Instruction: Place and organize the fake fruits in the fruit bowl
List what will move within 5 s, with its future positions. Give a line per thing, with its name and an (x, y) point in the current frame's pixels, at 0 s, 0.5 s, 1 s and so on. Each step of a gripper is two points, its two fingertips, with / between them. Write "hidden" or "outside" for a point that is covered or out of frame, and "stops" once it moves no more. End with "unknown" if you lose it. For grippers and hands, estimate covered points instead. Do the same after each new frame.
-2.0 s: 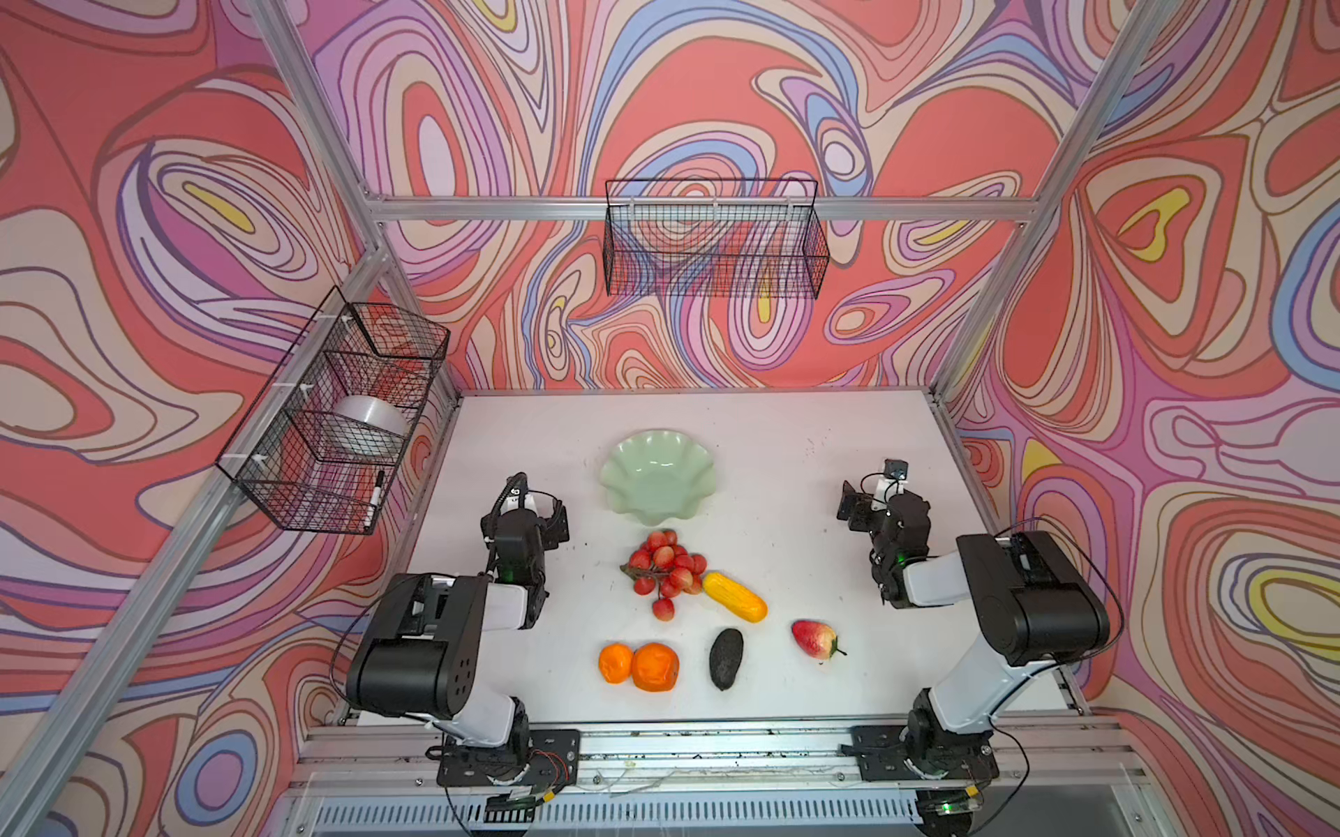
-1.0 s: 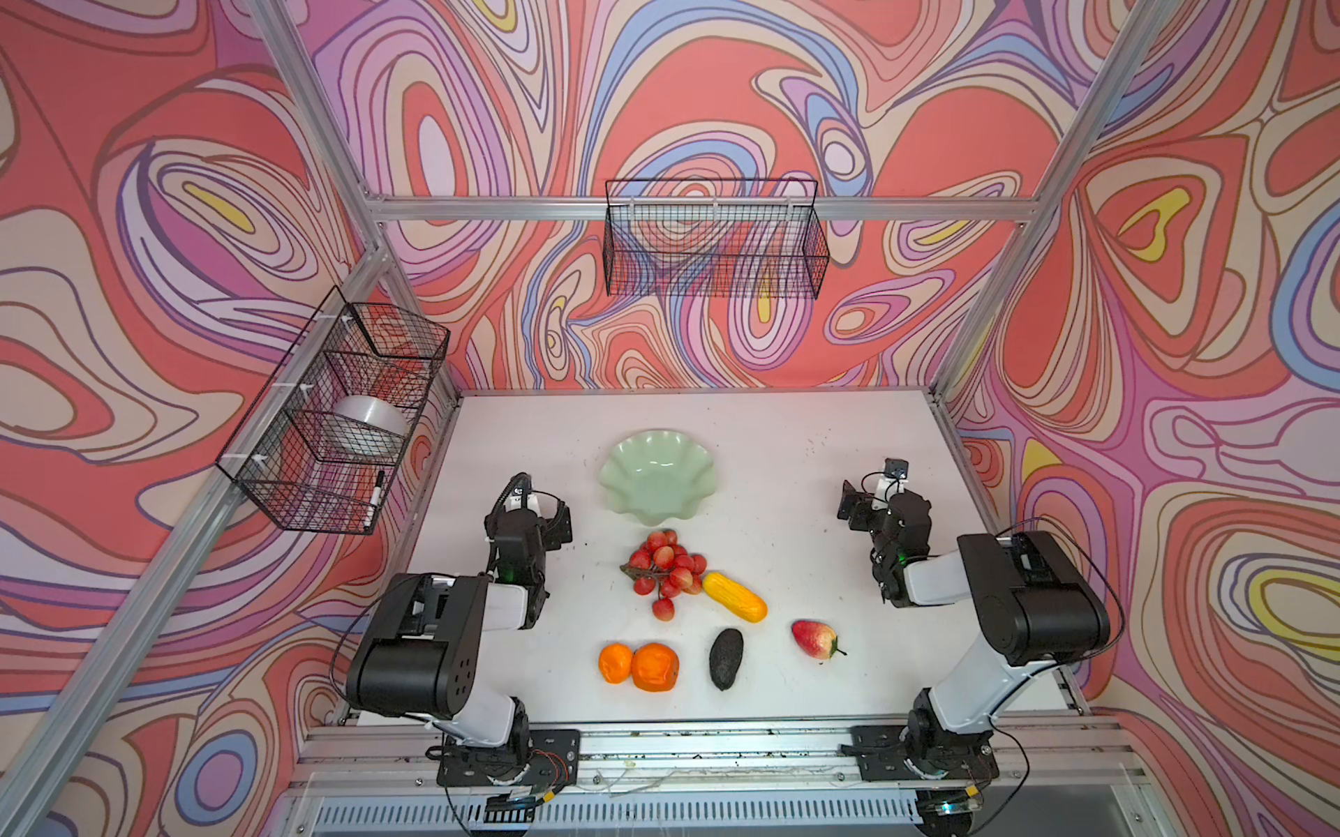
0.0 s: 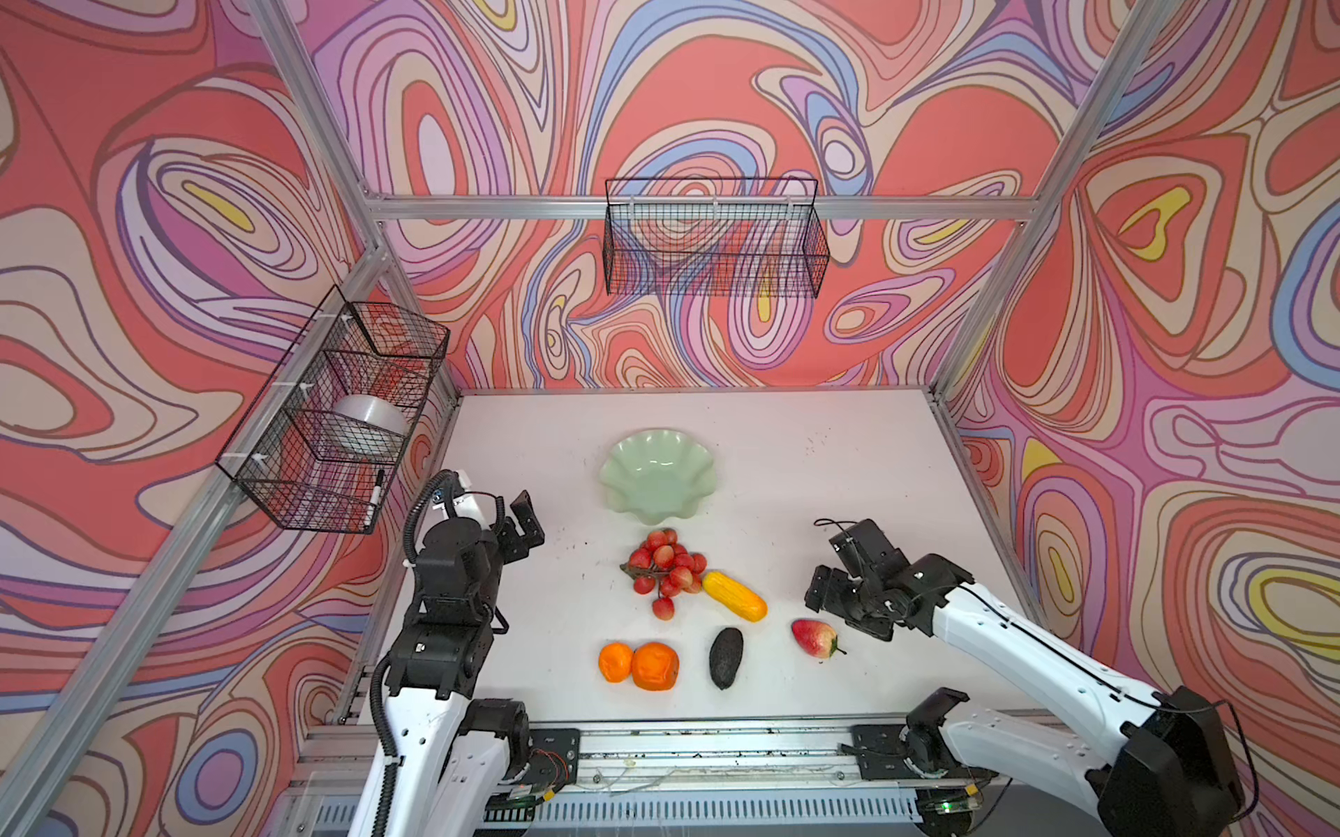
red-yellow peach: (814, 638) (818, 647) (795, 582) (699, 494) (660, 473) stops
small orange: (616, 661) (616, 661) (616, 661) (616, 661) (616, 661) (616, 662) (614, 667) (611, 672) (611, 672) (611, 671) (610, 630)
robot's left gripper: (466, 514)/(526, 495) (471, 513)/(530, 496) (470, 514)/(530, 496) (529, 567)/(570, 547) (567, 638)/(608, 617) (583, 649)/(625, 631) (592, 661)/(629, 648) (590, 658)/(623, 643) (575, 675)/(626, 653) (591, 677)/(631, 661) (590, 638)/(616, 628)
robot's right gripper: (808, 598)/(854, 618) (804, 636)/(838, 653) (793, 585)/(815, 597) (672, 452)/(692, 455) (646, 468)/(666, 467) (646, 453)/(685, 451) (715, 416)/(761, 421) (731, 445)/(775, 455) (734, 459)/(778, 468) stops

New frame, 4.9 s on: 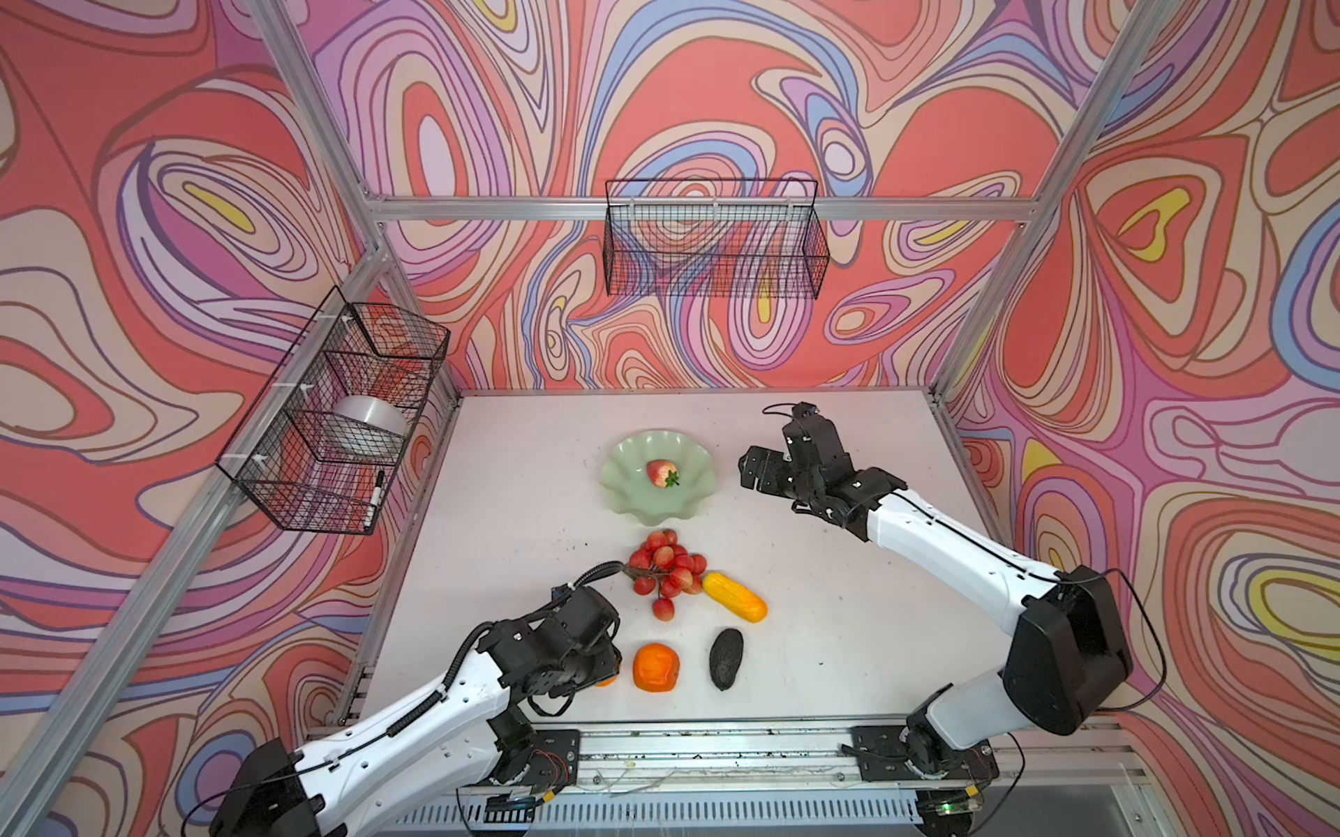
small orange: (605, 668) (622, 525) (638, 486) (648, 482) (649, 481) (649, 481) (641, 470) stops
dark avocado: (724, 657) (724, 657) (724, 657) (723, 659) (722, 624) (677, 495) (661, 487) stops
robot's left gripper: (591, 669)/(616, 658) (603, 521)/(628, 512) (637, 478)/(658, 472) (630, 482)/(669, 471) (575, 418)/(625, 401) (526, 560)/(575, 540) (545, 599)/(589, 577) (559, 611)/(601, 588) stops
robot's right gripper: (740, 462)/(785, 472) (724, 528)/(770, 530) (706, 642)/(754, 636) (702, 660)/(747, 654) (717, 638)/(740, 633) (665, 458)/(686, 454) (646, 493)/(669, 485) (650, 467)/(687, 454) (728, 578)/(768, 557) (710, 597)/(745, 578) (732, 597)/(746, 591)

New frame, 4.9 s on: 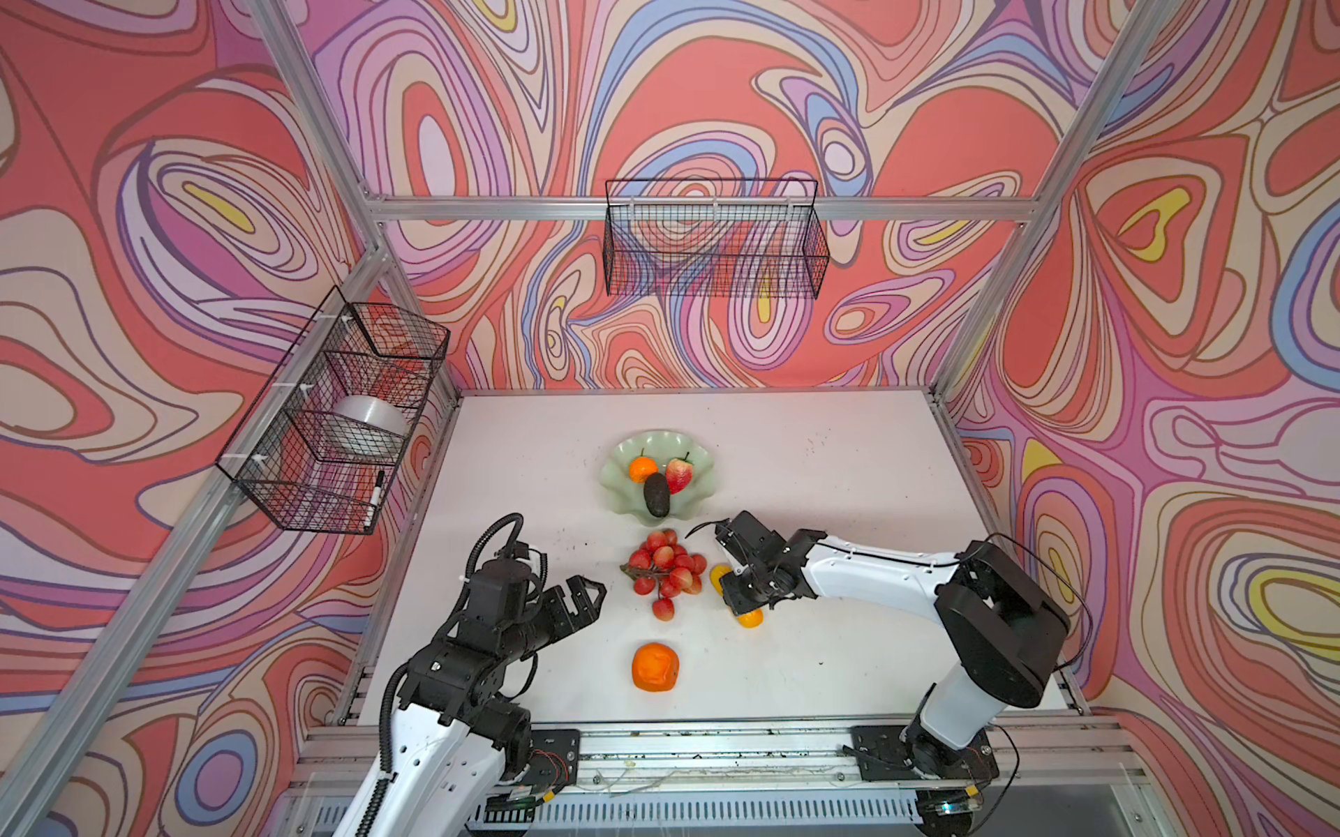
long yellow fruit: (737, 594) (696, 495) (682, 467) (683, 472) stops
large orange: (655, 668) (655, 668) (655, 668) (655, 668) (655, 667) (652, 648) hidden hidden (667, 498) stops
robot's left gripper: (560, 613)/(603, 590) (560, 612)/(603, 589) (577, 622)/(621, 605) (598, 640)/(645, 633) (616, 656)/(669, 658) (635, 657)/(667, 659) (625, 519)/(660, 520) (652, 488)/(682, 490) (652, 481)/(697, 484) (535, 455)/(593, 444) (513, 579)/(560, 553)
robot's right gripper: (728, 599)/(741, 594) (689, 482)/(705, 479) (669, 464)/(683, 461) (664, 457)/(694, 452) (708, 436)/(750, 434) (721, 455)/(764, 454) (740, 476)/(784, 476) (762, 502)/(806, 506) (762, 504)/(806, 506) (695, 534)/(731, 517) (633, 580)/(657, 554)

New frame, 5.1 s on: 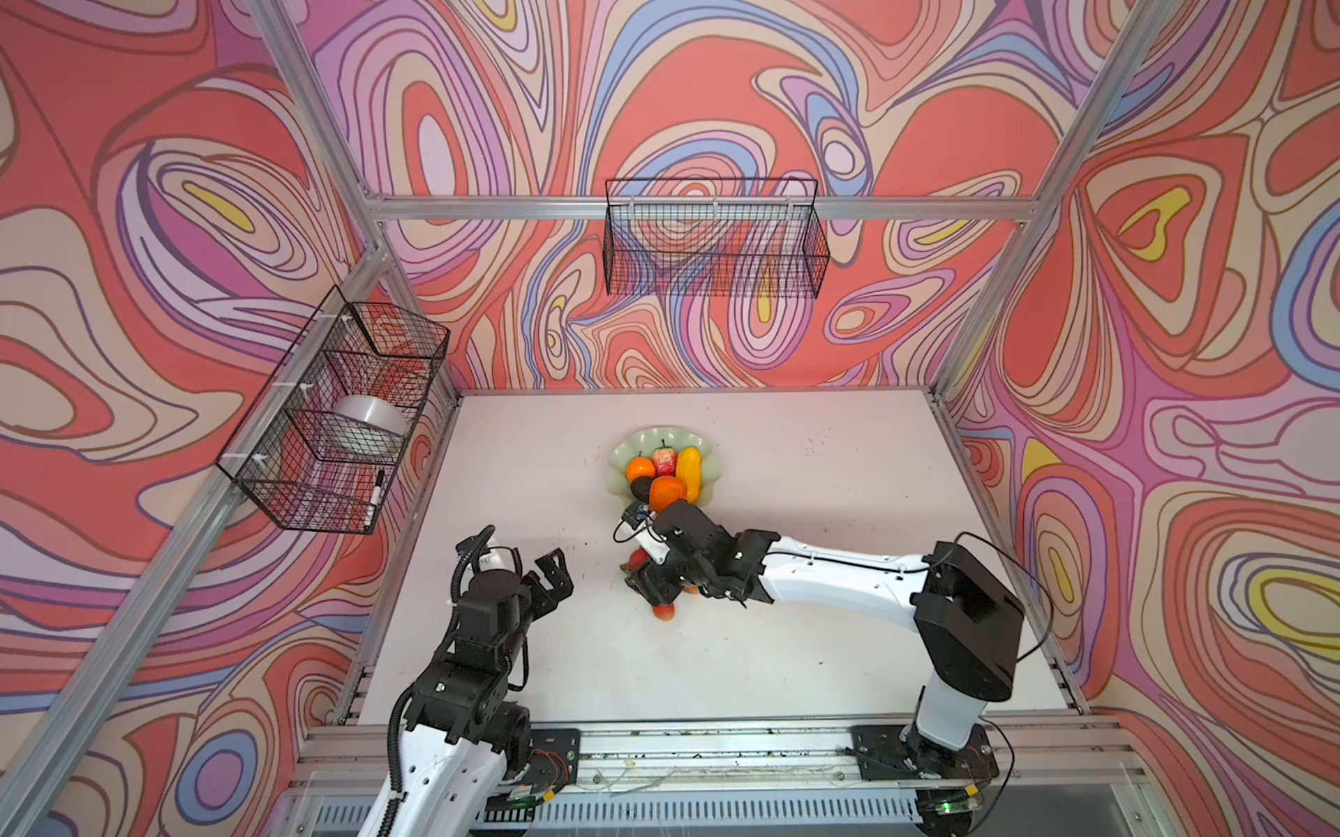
red lychee bunch: (664, 571) (659, 575) (664, 563) (712, 472) (702, 468) (690, 461) (683, 458) stops
robot's left gripper: (513, 580)/(559, 553) (519, 588)/(565, 561) (526, 582)/(572, 557) (549, 568)/(593, 548) (551, 563)/(596, 545) (554, 559)/(598, 542) (555, 555)/(599, 539) (552, 537)/(598, 523) (510, 508)/(565, 502) (503, 518)/(554, 512) (503, 511)/(554, 505)
robot's right gripper: (627, 582)/(651, 556) (629, 566)/(633, 563) (649, 537)/(650, 537) (700, 424)/(700, 424) (691, 426)/(691, 425) (676, 410)/(677, 409) (661, 432)/(668, 427) (664, 439)/(705, 420) (850, 479)/(900, 488) (863, 493)/(909, 504) (857, 482)/(903, 491)

